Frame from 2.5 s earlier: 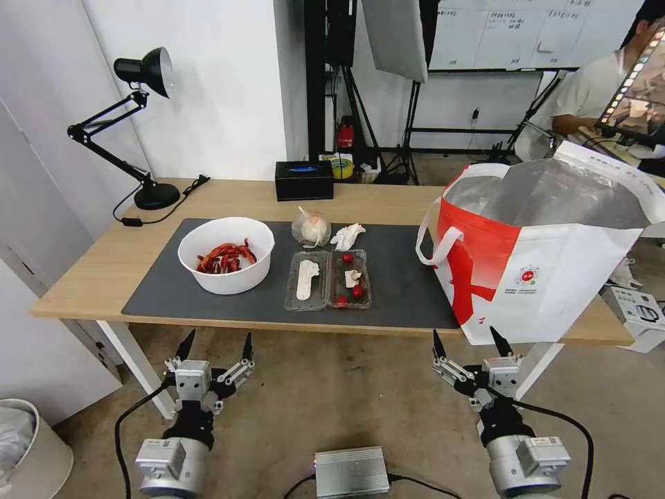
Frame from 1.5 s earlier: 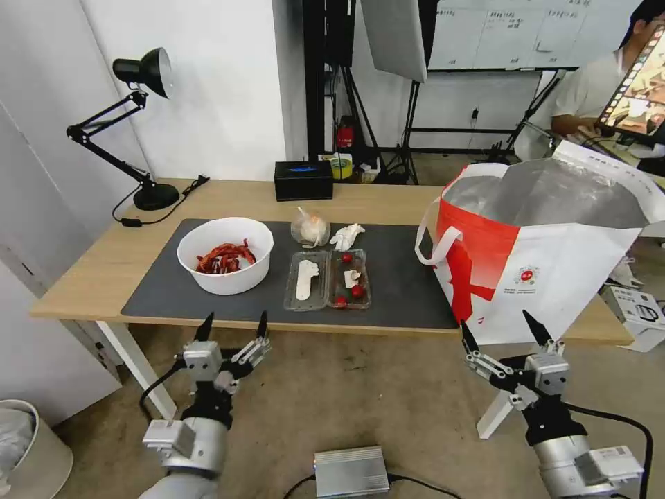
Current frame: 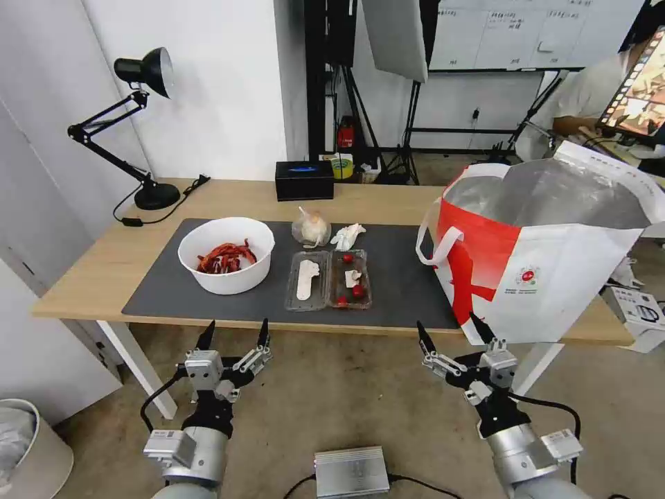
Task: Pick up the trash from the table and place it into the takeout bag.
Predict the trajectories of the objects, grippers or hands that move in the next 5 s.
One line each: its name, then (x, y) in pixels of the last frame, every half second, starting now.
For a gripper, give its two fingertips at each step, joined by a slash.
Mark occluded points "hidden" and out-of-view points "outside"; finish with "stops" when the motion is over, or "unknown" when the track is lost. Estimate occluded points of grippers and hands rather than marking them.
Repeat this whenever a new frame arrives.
robot's left gripper: (214, 324)/(266, 321) (239, 334)/(286, 329) (298, 341)/(326, 317) (313, 330)/(334, 298) (325, 319)/(347, 288) (324, 312)/(346, 282) (319, 313)/(342, 283) (317, 311)/(339, 281) (309, 308)/(330, 277) (308, 298)/(328, 266) (307, 291)/(326, 259)
robot's right gripper: (469, 316)/(419, 325) (469, 321)/(419, 330) (468, 321)/(418, 331) (461, 326)/(411, 337) (463, 328)/(413, 339) (464, 328)/(414, 338) (463, 328)/(413, 338) (462, 330)/(412, 340) (454, 334)/(405, 344) stops

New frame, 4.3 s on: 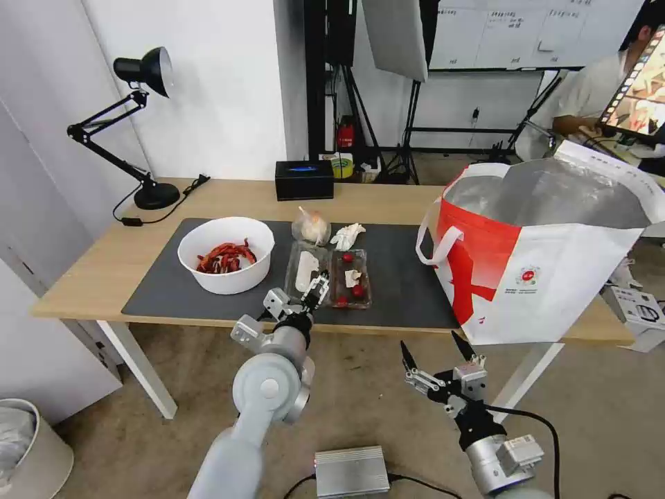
clear plastic clamshell box with leftovers: (328, 275) (333, 274) (338, 273) (348, 273) stops
robot's left gripper: (307, 303)/(327, 271) (308, 292)/(327, 260) (310, 287)/(328, 255) (322, 286)/(341, 254) (341, 284)/(360, 252) (330, 273)/(358, 254) (334, 254)/(348, 259) (366, 274)/(366, 274) (366, 281)/(366, 281) (363, 281)/(364, 281) (359, 281)/(359, 281)
robot's right gripper: (452, 334)/(403, 345) (452, 334)/(402, 345) (450, 335)/(401, 345) (451, 336)/(401, 347) (459, 336)/(408, 346) (465, 334)/(412, 345) (476, 329)/(425, 335) (477, 327)/(428, 330) (469, 317)/(428, 312) (450, 306)/(424, 286) (452, 284)/(425, 263)

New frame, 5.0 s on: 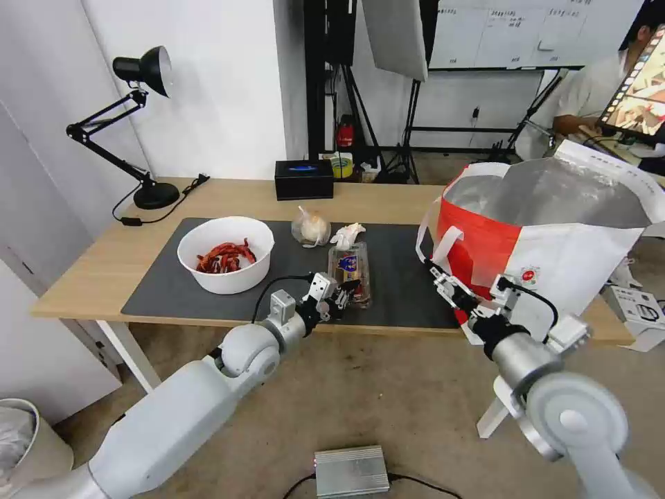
robot's right gripper: (452, 284)/(425, 263) (423, 279)/(397, 257) (395, 271)/(369, 250) (386, 275)/(358, 255) (382, 272)/(353, 253) (371, 270)/(342, 251) (372, 272)/(342, 253) (367, 276)/(337, 257) (365, 273)/(335, 254) (360, 271)/(336, 255) (352, 270)/(343, 264)

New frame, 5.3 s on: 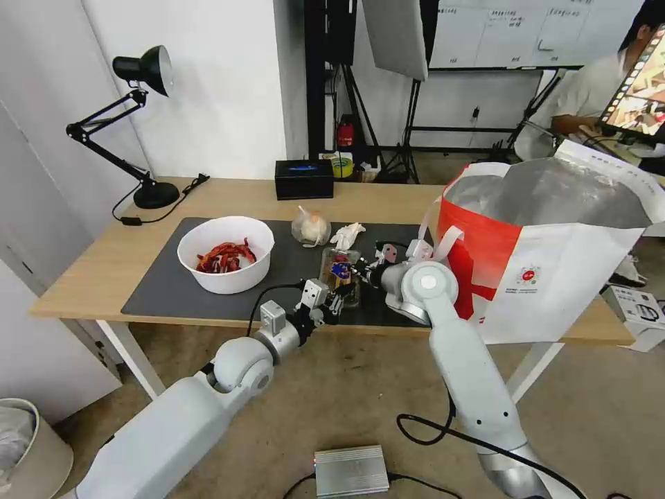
clear plastic clamshell box with leftovers: (340, 278) (340, 278) (341, 274) (343, 271) (352, 250) (356, 210) (379, 164) (432, 138) (478, 141) (498, 169) (502, 179)
robot's left gripper: (354, 284)/(355, 284) (343, 280)/(343, 280) (310, 274)/(310, 274) (282, 278)/(298, 286) (254, 292)/(292, 310) (245, 296)/(285, 313) (240, 294)/(281, 310) (242, 294)/(283, 310) (248, 297)/(288, 313) (253, 298)/(293, 314) (255, 298)/(295, 313)
robot's right gripper: (350, 269)/(350, 269) (350, 270)/(349, 270) (348, 268)/(348, 268) (349, 258)/(349, 258) (360, 235)/(360, 235) (364, 192)/(364, 192) (388, 142)/(387, 142) (449, 116)/(449, 116) (496, 120)/(496, 120) (510, 154)/(510, 154) (513, 161)/(507, 158)

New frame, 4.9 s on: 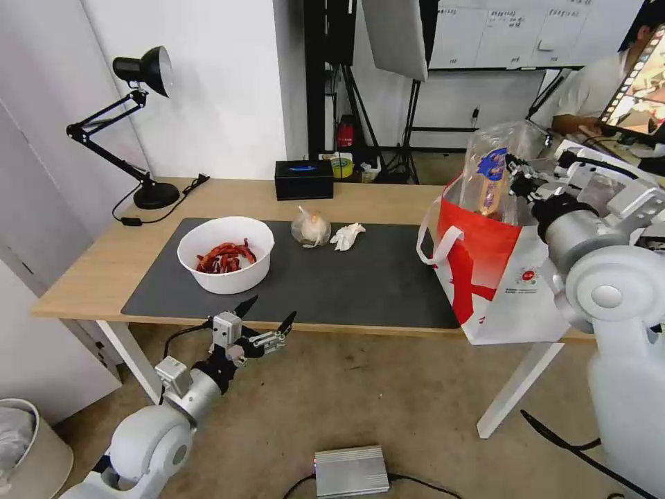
robot's left gripper: (255, 298)/(295, 314) (253, 295)/(294, 311) (254, 295)/(294, 311) (246, 293)/(286, 308) (229, 293)/(270, 307) (224, 302)/(266, 316) (216, 308)/(258, 321) (211, 305)/(253, 318) (218, 307)/(260, 321) stops
robot's right gripper: (511, 161)/(508, 160) (527, 163)/(500, 150) (521, 169)/(479, 152) (461, 220)/(416, 231) (441, 276)/(398, 290) (439, 310)/(396, 325) (436, 330)/(394, 344) (423, 321)/(382, 335) (399, 278)/(359, 288) (374, 267)/(335, 275) (369, 241)/(332, 247)

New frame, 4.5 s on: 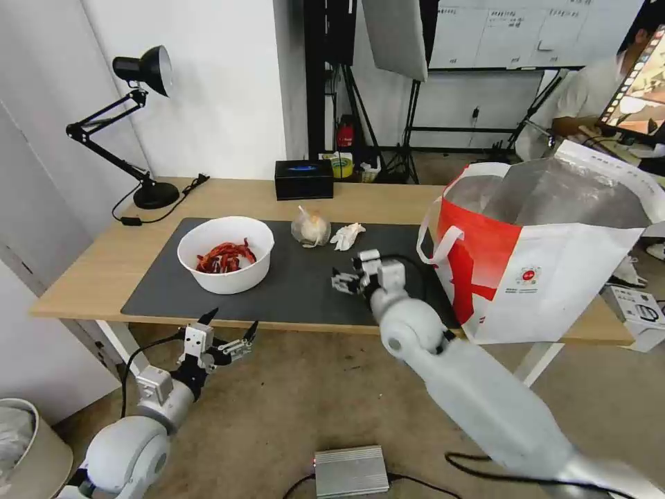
robot's right gripper: (374, 267)/(335, 275) (369, 241)/(332, 247) (367, 233)/(331, 238) (364, 228)/(329, 233) (368, 232)/(333, 236) (370, 234)/(335, 238) (368, 233)/(334, 236) (368, 233)/(334, 236) (366, 232)/(331, 236) stops

